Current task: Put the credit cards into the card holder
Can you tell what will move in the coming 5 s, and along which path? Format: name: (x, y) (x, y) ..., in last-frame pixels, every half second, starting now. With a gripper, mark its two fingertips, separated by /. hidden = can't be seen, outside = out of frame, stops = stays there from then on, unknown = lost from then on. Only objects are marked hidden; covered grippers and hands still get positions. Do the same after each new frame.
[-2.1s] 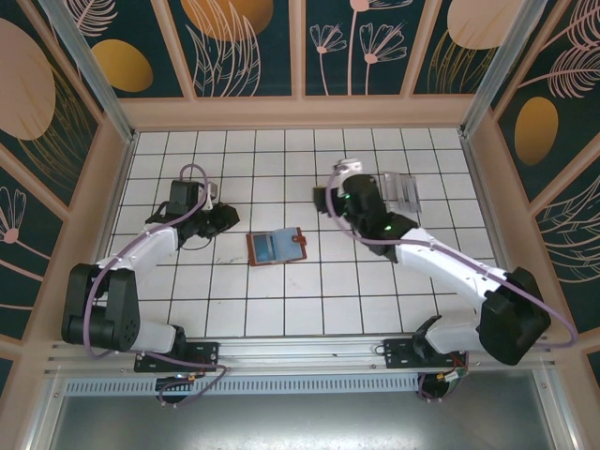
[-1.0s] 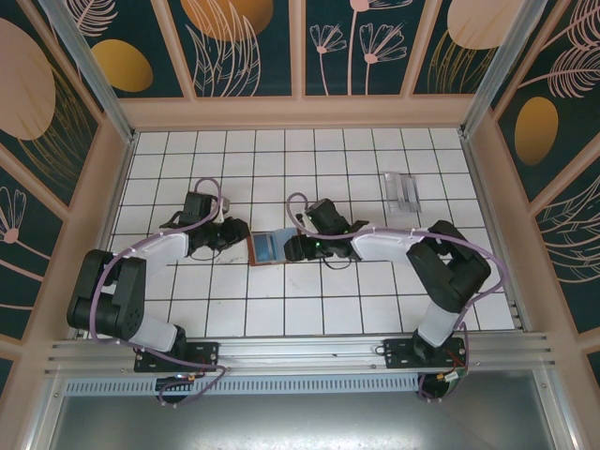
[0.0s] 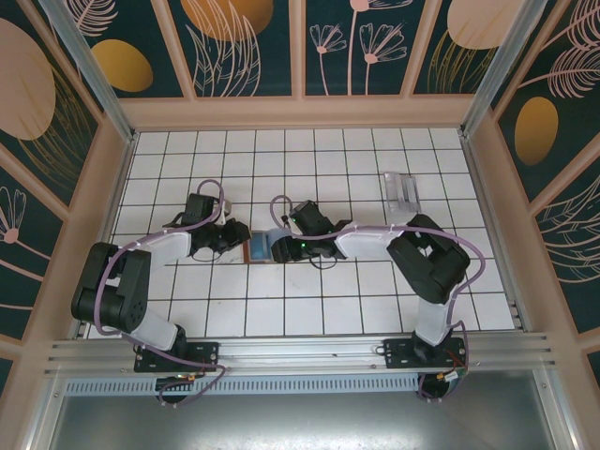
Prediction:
brown card holder with blue sleeves: (272, 246) (265, 244) (259, 242) (259, 242) (259, 242) (254, 240) (249, 238) (246, 238) (246, 239) (246, 239) (252, 238)
blue credit card: (258, 247) (252, 244) (246, 242) (246, 242) (246, 242) (242, 241) hidden hidden hidden (235, 239) (241, 240)
robot's left gripper: (246, 238)/(250, 236) (246, 242)/(250, 239) (246, 242)/(250, 240) (246, 242)/(250, 240) (246, 243)/(250, 240) (247, 244)/(251, 241) (250, 244)/(252, 243) (252, 246)/(253, 245) (254, 245)/(254, 244) (234, 234)/(240, 229) (232, 246)/(234, 244)
robot's right gripper: (276, 254)/(290, 251) (266, 250)/(279, 248) (264, 249)/(276, 247) (268, 239)/(282, 237) (267, 252)/(282, 250) (264, 249)/(277, 248) (260, 245)/(272, 245) (257, 244)/(266, 244) (261, 246)/(271, 246) (263, 247)/(272, 247) (268, 245)/(278, 246)

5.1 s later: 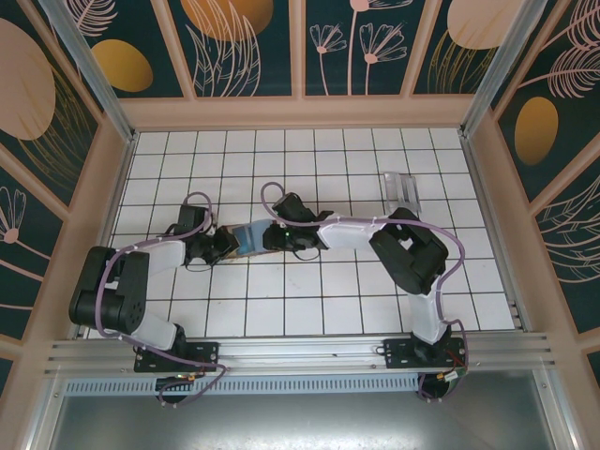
robot's right gripper: (268, 242)/(277, 243) (265, 238)/(276, 239) (274, 239)/(285, 239) (272, 238)/(281, 238) (275, 237)/(285, 237) (270, 238)/(279, 238) (270, 239)/(280, 238) (270, 242)/(280, 241) (261, 243)/(271, 243) (254, 242)/(261, 242) (252, 241)/(259, 240)

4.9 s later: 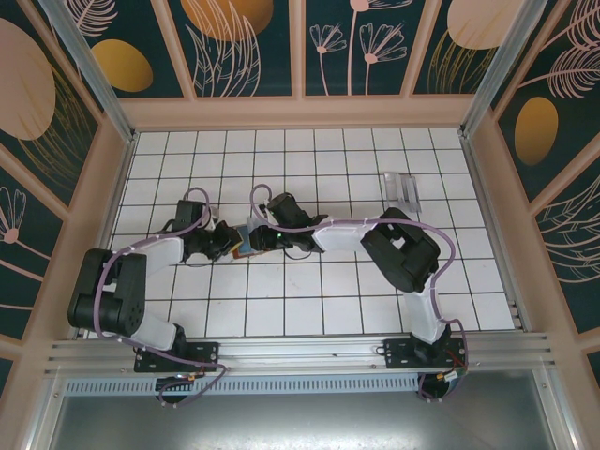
robot's left gripper: (240, 242)/(242, 240) (238, 232)/(243, 227) (239, 225)/(244, 220) (240, 223)/(246, 216) (231, 219)/(238, 212) (221, 230)/(230, 223) (218, 220)/(228, 214) (218, 222)/(228, 215) (217, 216)/(227, 210) (217, 216)/(227, 210) (220, 221)/(229, 215)
robot's right gripper: (252, 241)/(259, 240) (251, 240)/(261, 239) (250, 241)/(260, 240) (246, 238)/(256, 236) (238, 232)/(247, 231) (284, 182)/(303, 180) (385, 174)/(414, 177) (395, 184)/(422, 184) (404, 190)/(429, 189) (415, 185)/(432, 184) (415, 186)/(424, 185)

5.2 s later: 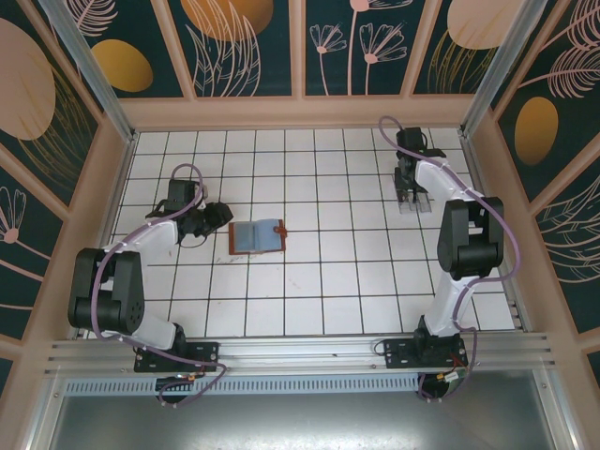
black credit card: (407, 190) (407, 190) (407, 190) (407, 190) (407, 190) (407, 190) hidden hidden (266, 231) (266, 237) (262, 234)
robot's left gripper: (220, 222)/(229, 216) (221, 221)/(230, 215) (222, 222)/(231, 216) (223, 222)/(232, 216) (223, 222)/(232, 216) (223, 222)/(232, 216) (219, 225)/(230, 219) (223, 240)/(232, 234) (230, 244)/(236, 241) stops
robot's right gripper: (411, 186)/(422, 185) (399, 183)/(411, 183) (398, 186)/(410, 186) (399, 185)/(412, 185) (402, 188)/(411, 188) (404, 188)/(404, 188) (398, 162)/(398, 162) (278, 222)/(278, 222) (273, 232)/(274, 232) (274, 236)/(274, 236) (270, 234)/(270, 234)

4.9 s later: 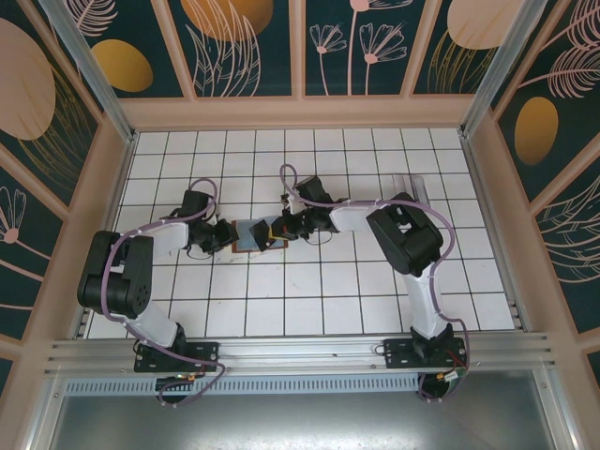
black credit card: (262, 234) (260, 232) (258, 230) (254, 230) (251, 229) (247, 231) (244, 233) (242, 235) stops
robot's left gripper: (232, 241)/(237, 238) (233, 241)/(237, 239) (234, 241)/(237, 239) (234, 241)/(239, 238) (235, 241)/(240, 238) (227, 243)/(228, 242) (227, 242)/(228, 241) (225, 241)/(226, 241) (224, 240)/(225, 239) (227, 240)/(230, 237) (228, 243)/(231, 240)
robot's right gripper: (271, 235)/(271, 235) (270, 233)/(270, 233) (268, 231)/(268, 231) (259, 229)/(263, 231) (260, 228)/(265, 228) (257, 230)/(259, 230) (249, 232)/(252, 232) (249, 237)/(252, 236) (250, 242)/(255, 239) (264, 234)/(277, 233) (269, 240)/(279, 241)

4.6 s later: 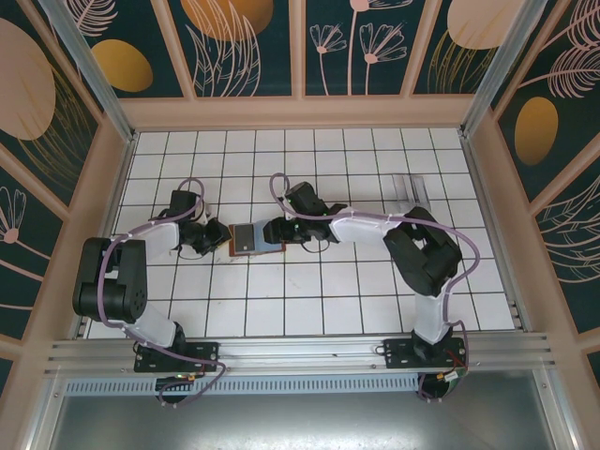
brown card holder with blue sleeves: (257, 238) (258, 238) (258, 238) (259, 238) (260, 239) (262, 239) (265, 239) (268, 238) stops
black credit card: (245, 237) (245, 238) (245, 238) (246, 238) (248, 239) (250, 241) (252, 240) (255, 239) stops
robot's left gripper: (227, 240)/(230, 238) (228, 243)/(232, 241) (230, 243)/(233, 241) (230, 245)/(233, 242) (230, 245)/(233, 243) (231, 245)/(234, 243) (238, 248)/(241, 246) (240, 245)/(243, 243) stops
robot's right gripper: (266, 237)/(279, 236) (270, 240)/(278, 241) (269, 240)/(275, 240) (266, 240)/(277, 240) (267, 240)/(280, 240) (272, 241)/(285, 240) (271, 241)/(283, 240) (258, 241)/(268, 240) (258, 227)/(269, 226) (281, 228)/(294, 229) (276, 238)/(289, 239)

